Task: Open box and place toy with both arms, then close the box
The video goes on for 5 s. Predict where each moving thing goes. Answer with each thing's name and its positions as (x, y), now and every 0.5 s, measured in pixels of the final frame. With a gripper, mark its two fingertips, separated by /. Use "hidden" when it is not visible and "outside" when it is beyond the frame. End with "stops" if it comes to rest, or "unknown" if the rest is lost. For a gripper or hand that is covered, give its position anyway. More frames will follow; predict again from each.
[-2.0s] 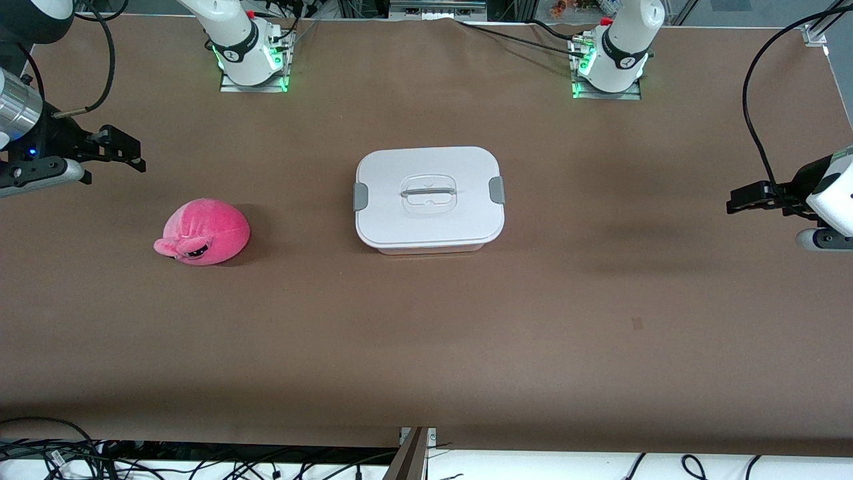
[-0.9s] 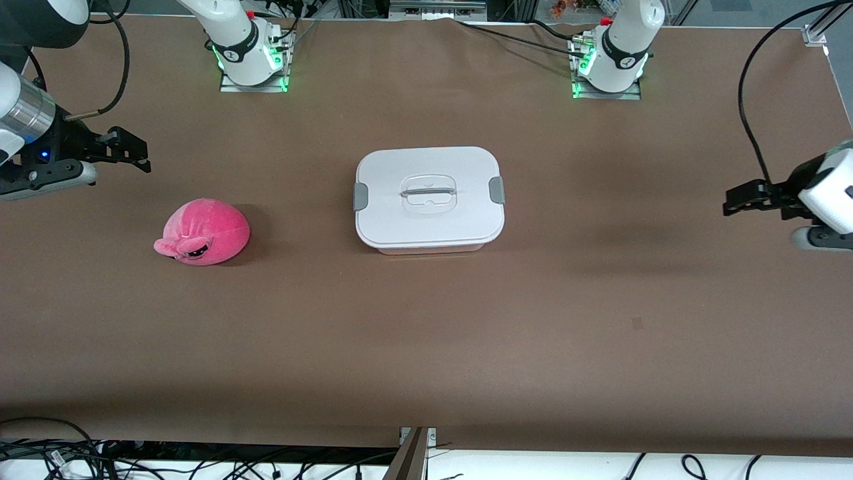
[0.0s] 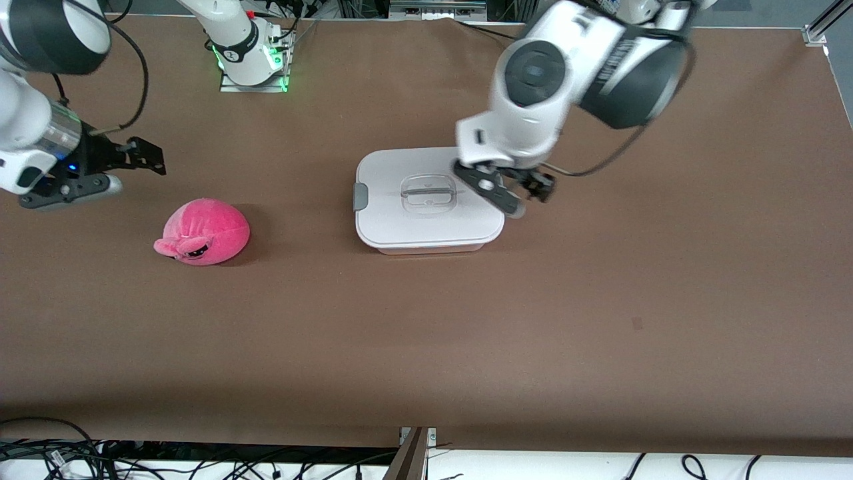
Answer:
pink plush toy: (204, 232) (204, 232) (204, 232) (205, 232) (206, 232) (205, 229) (229, 217) (287, 197) (351, 185) (392, 180) (396, 197)
white box lid with handle: (429, 197) (429, 197) (429, 197) (429, 197) (429, 200) (440, 199) (502, 214) (620, 249) (685, 258) (694, 259) (693, 257)
robot's left gripper: (493, 167)/(530, 194) (432, 166)/(449, 201) (427, 181)/(435, 217) (429, 189)/(433, 215) (432, 192)/(433, 195) (436, 184)/(437, 187) (500, 201)/(501, 204) (630, 237)/(632, 240) (710, 248)/(712, 251) stops
robot's right gripper: (114, 182)/(161, 171) (157, 214)/(197, 205) (162, 229)/(200, 220) (177, 231)/(199, 226) (187, 227)/(190, 226) (178, 224)/(181, 223) (193, 216)/(197, 214) (266, 192)/(269, 190) (348, 168)/(350, 165) (392, 166)/(392, 163) (397, 187)/(397, 183)

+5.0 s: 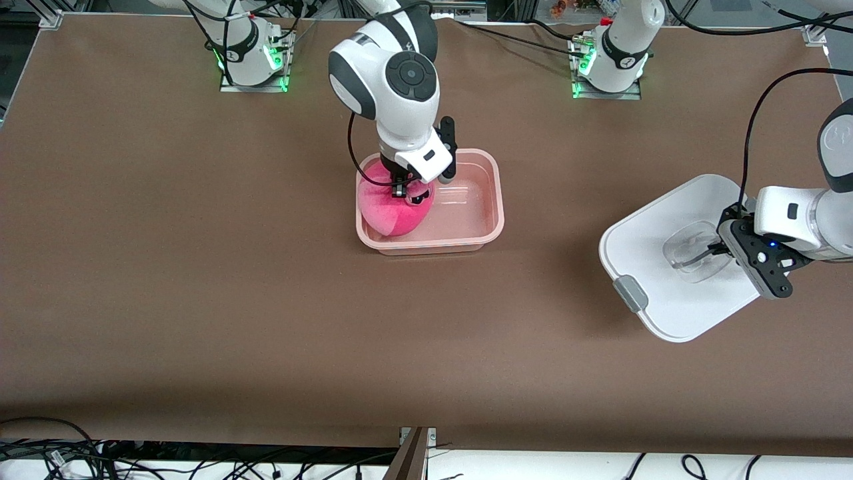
pink plush toy: (396, 199) (403, 206) (412, 209) (435, 211) (441, 211) (441, 211) hidden hidden hidden hidden hidden
white box lid with handle: (693, 257) (692, 257) (690, 257) (678, 253) (655, 249) (576, 233) (466, 208) (442, 203) (429, 198) stops
robot's left gripper: (714, 247)/(716, 250) (713, 246)/(715, 249) (713, 246)/(715, 249) (696, 244)/(698, 247) (675, 242)/(677, 245) (582, 226)/(583, 229) (468, 200)/(468, 203) (436, 194)/(436, 197) (431, 189)/(431, 192) stops
robot's right gripper: (397, 188)/(397, 184) (407, 200)/(407, 196) (414, 214)/(415, 195) (440, 212)/(445, 181) (417, 209)/(430, 176) (286, 215)/(322, 180) (158, 185)/(207, 157) (133, 158)/(180, 137) (126, 152)/(174, 134) (118, 151)/(170, 137) (110, 150)/(164, 138)

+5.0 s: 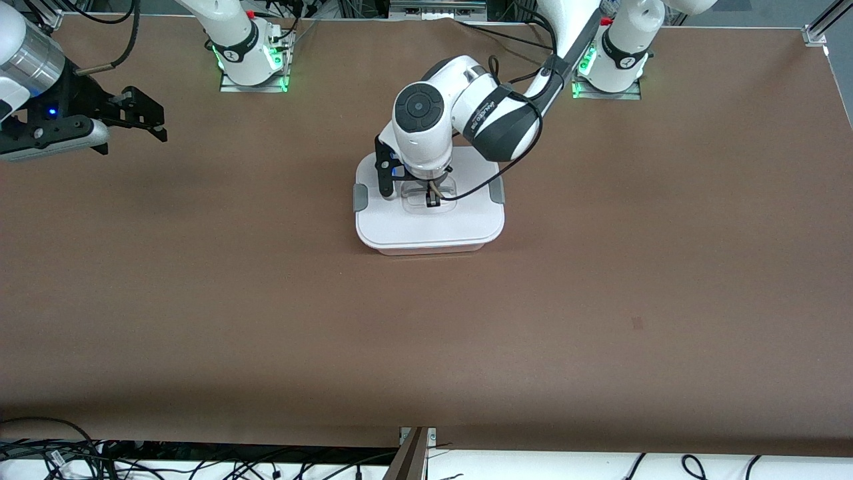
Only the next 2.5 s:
robot's left gripper: (432, 188)/(433, 192) (433, 184)/(437, 208) (489, 225)/(510, 264) (621, 279)/(661, 314) (723, 242)/(782, 252) (724, 201)/(777, 200)
robot's right gripper: (108, 150)/(163, 138) (93, 154)/(149, 144) stops

